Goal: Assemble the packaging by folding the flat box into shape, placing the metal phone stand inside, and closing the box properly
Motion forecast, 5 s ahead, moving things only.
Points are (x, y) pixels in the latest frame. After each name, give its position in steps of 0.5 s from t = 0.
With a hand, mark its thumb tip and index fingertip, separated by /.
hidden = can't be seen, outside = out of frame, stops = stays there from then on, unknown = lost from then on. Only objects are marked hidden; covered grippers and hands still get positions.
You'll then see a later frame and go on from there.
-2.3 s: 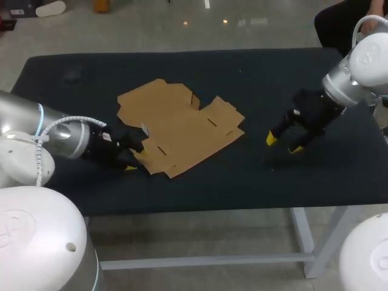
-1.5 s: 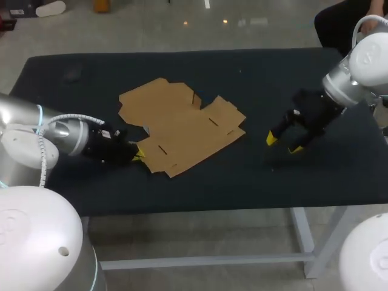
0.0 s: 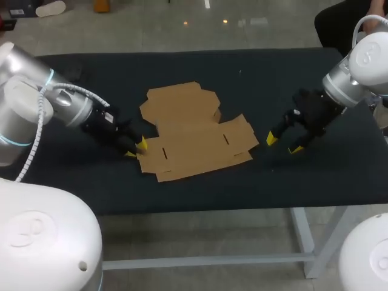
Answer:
brown flat cardboard box: (193, 135) (193, 135) (193, 135) (194, 137) (195, 139) (197, 140) stops
robot's left gripper: (138, 149) (139, 157) (140, 156) (140, 156) (139, 154) (143, 157) (144, 157) (139, 154) (135, 155) (133, 160) (135, 166)
robot's right gripper: (284, 145) (284, 145) (284, 145) (284, 145) (284, 145) (284, 145) (284, 145) (284, 145) (284, 145) (284, 147) (284, 160)

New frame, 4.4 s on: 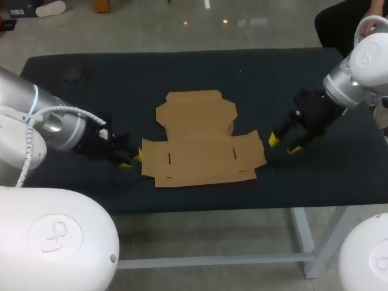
robot's left gripper: (133, 159) (134, 164) (136, 171) (138, 172) (141, 178) (142, 181) (145, 183) (146, 184) (151, 182) (152, 181) (155, 180)
robot's right gripper: (284, 146) (285, 156) (283, 169) (280, 167) (272, 170) (266, 174) (261, 175) (260, 174) (259, 173) (258, 172) (256, 171)

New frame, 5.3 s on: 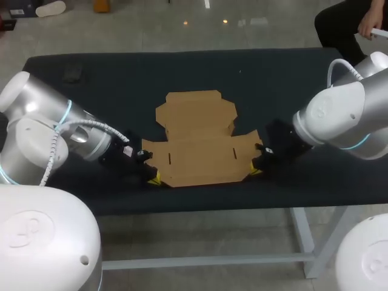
robot's left gripper: (156, 179) (160, 177) (163, 176) (167, 176) (171, 177) (173, 177) (173, 178) (175, 178) (177, 181) (177, 180) (174, 176)
robot's right gripper: (255, 171) (253, 169) (250, 169) (246, 168) (243, 169) (241, 170) (239, 172) (236, 174) (235, 175) (235, 176) (237, 171)

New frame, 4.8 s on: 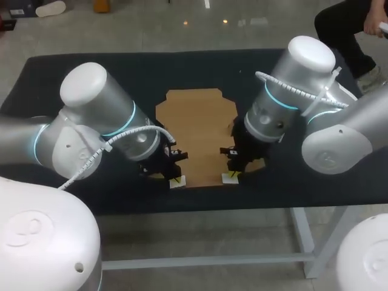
robot's left gripper: (176, 177) (171, 171) (161, 161) (151, 147) (142, 136) (134, 124) (126, 118) (120, 116) (118, 114) (117, 111) (116, 110)
robot's right gripper: (234, 173) (242, 167) (252, 156) (263, 142) (267, 130) (268, 120) (263, 113) (253, 111) (247, 109) (241, 109) (237, 110)

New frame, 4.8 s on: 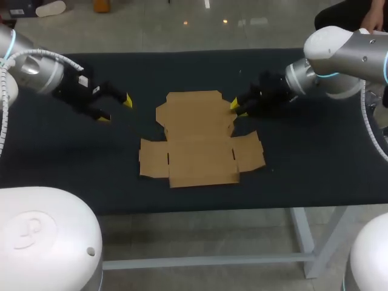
brown flat cardboard box: (199, 140) (199, 140) (198, 140) (198, 139) (200, 136) (201, 133) (201, 129) (201, 126) (198, 120) (193, 113) (190, 109)
human hand: (361, 28)/(370, 34) (362, 32)/(369, 38) (363, 32)/(373, 40) (364, 32)/(374, 40) (364, 32)/(375, 40) (365, 32)/(375, 40) (365, 32)/(375, 40) (366, 32)/(375, 40) (365, 32)/(375, 39) (367, 29)/(378, 35) (368, 30)/(377, 36)
robot's left gripper: (116, 110) (115, 110) (113, 111) (113, 112) (114, 111) (114, 111) (117, 105) (124, 94) (133, 86) (144, 82) (153, 78)
robot's right gripper: (238, 111) (234, 109) (229, 109) (229, 107) (234, 100) (234, 100) (237, 93) (238, 88) (236, 82) (233, 77) (230, 73)

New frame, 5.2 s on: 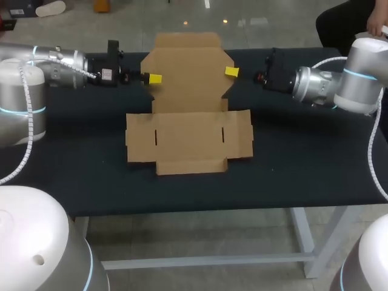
brown flat cardboard box: (189, 107) (186, 104) (185, 102) (185, 101) (186, 102) (186, 102) (185, 102) (184, 101) (184, 95) (187, 89) (190, 85)
human hand: (368, 30)/(376, 36) (366, 28)/(375, 34) (368, 26)/(378, 34) (367, 25)/(378, 34) (367, 26)/(377, 35) (367, 27)/(376, 35) (367, 27)/(375, 35) (366, 27)/(375, 35) (367, 28)/(377, 36) (371, 26)/(381, 36) (375, 22)/(386, 36)
robot's left gripper: (156, 77) (161, 75) (162, 73) (163, 72) (164, 72) (164, 73) (164, 74) (161, 73) (158, 68) (164, 61) (166, 58)
robot's right gripper: (230, 71) (227, 69) (227, 67) (227, 67) (227, 67) (227, 67) (227, 67) (229, 66) (249, 70) (268, 83) (272, 89)

